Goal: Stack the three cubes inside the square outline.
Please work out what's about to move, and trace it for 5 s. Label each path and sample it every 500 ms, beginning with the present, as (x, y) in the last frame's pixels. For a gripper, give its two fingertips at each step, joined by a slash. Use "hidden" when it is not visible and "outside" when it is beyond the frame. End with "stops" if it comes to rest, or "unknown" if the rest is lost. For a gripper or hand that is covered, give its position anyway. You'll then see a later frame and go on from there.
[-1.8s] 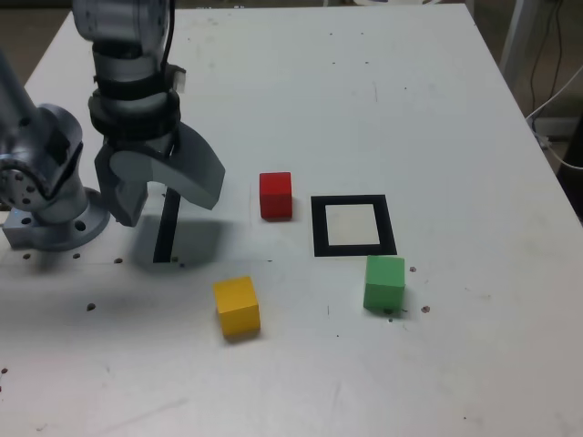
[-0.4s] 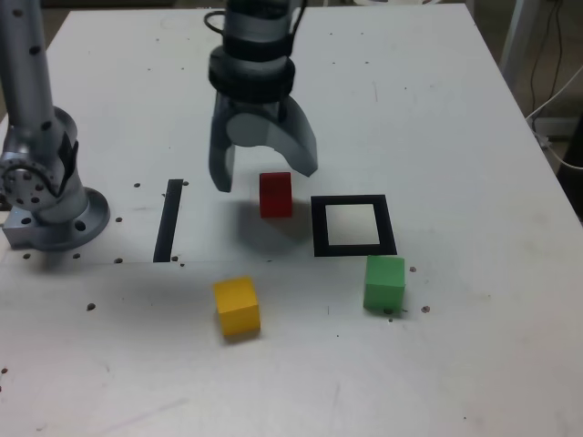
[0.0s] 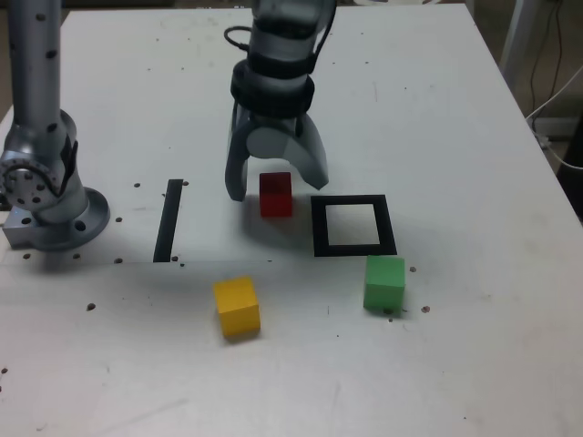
red cube: (275, 196) (275, 196) (275, 190) (305, 183) (341, 188) (350, 199) (347, 207) (345, 211) (342, 211) stops
gripper: (309, 202)/(245, 191) (287, 209)/(255, 204) (274, 204)/(263, 203) (304, 187)/(294, 186) (342, 204)/(333, 203) (347, 208)/(337, 207) (349, 220)/(332, 218) (392, 221)/(318, 210) (381, 193)/(299, 184) (275, 210)/(186, 205) (259, 272)/(164, 272)

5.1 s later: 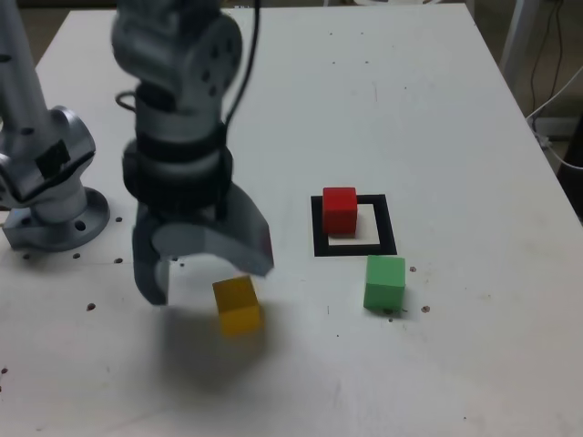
yellow cube: (237, 306) (235, 306) (234, 305) (232, 303) (250, 257) (296, 190) (324, 180) (336, 182) (339, 184) (340, 188) (343, 186)
gripper: (262, 285)/(167, 284) (268, 304)/(191, 304) (260, 315)/(206, 317) (232, 310)/(219, 310) (223, 274)/(220, 274) (294, 192)/(291, 192) (315, 182)/(312, 182) (327, 187)/(324, 187) (344, 191)/(324, 190) (391, 195)/(320, 190) (398, 188)/(319, 183)

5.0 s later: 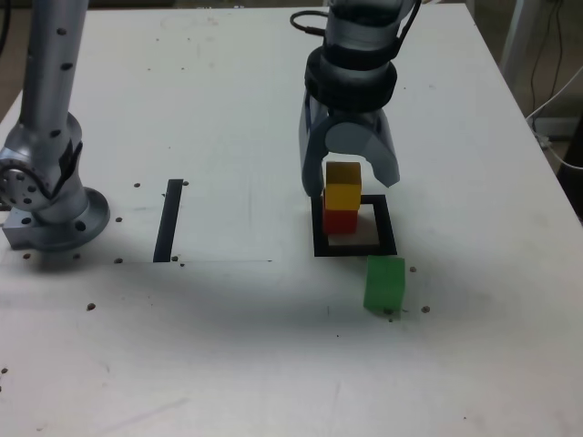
green cube: (384, 283) (384, 283) (384, 283) (384, 283) (384, 283) (384, 283) (380, 266) (361, 199) (343, 150) (333, 148) (343, 154)
gripper: (398, 188)/(319, 183) (386, 177)/(297, 175) (430, 255)/(330, 251) (428, 282)/(345, 276) (405, 288)/(355, 284) (383, 288)/(363, 286) (377, 279)/(362, 278) (363, 194)/(346, 194) (344, 159)/(328, 158) (335, 156)/(319, 155) (352, 163)/(329, 162)

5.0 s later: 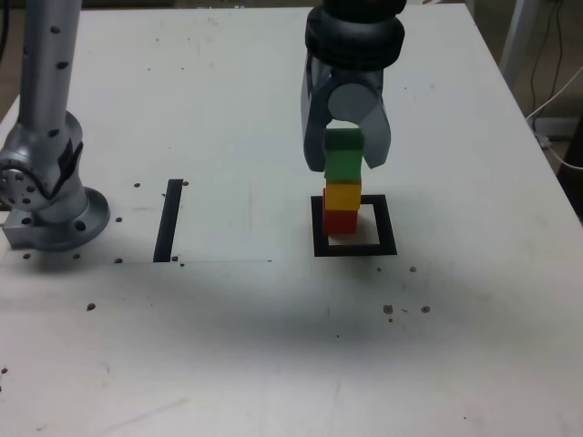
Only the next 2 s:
gripper: (352, 163)/(329, 162) (406, 166)/(322, 161) (407, 152)/(319, 148) (337, 125)/(246, 118) (234, 160)/(149, 147)

